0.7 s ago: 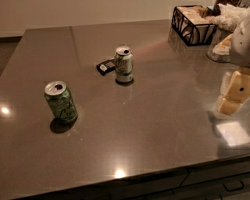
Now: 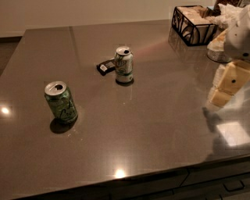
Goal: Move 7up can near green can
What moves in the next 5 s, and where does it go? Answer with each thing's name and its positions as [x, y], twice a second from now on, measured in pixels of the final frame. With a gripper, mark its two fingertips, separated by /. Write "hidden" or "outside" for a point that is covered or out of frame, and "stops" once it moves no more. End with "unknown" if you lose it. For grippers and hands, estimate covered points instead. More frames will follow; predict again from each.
white and green 7up can: [124, 65] [124, 65] [124, 65] [124, 65] [124, 65] [124, 65] [124, 65] [123, 63] [123, 62] [118, 61] [101, 64]
robot gripper: [211, 107]/[220, 68] [180, 81]/[195, 48] [152, 66]/[169, 37] [131, 63]/[149, 37] [119, 64]/[138, 39] [111, 66]/[130, 42] [110, 71]/[126, 47] [113, 67]/[125, 48] [116, 64]/[124, 49] [114, 62]/[120, 50] [98, 66]/[104, 53]

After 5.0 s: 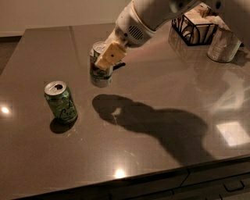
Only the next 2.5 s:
white and green 7up can: [101, 64] [88, 74] [85, 84] [86, 92] [86, 95] [86, 96]
robot gripper: [98, 66]/[104, 53] [86, 76]/[91, 61] [82, 87]/[87, 71] [83, 96]/[88, 80] [83, 99]/[88, 83] [83, 100]/[88, 84]

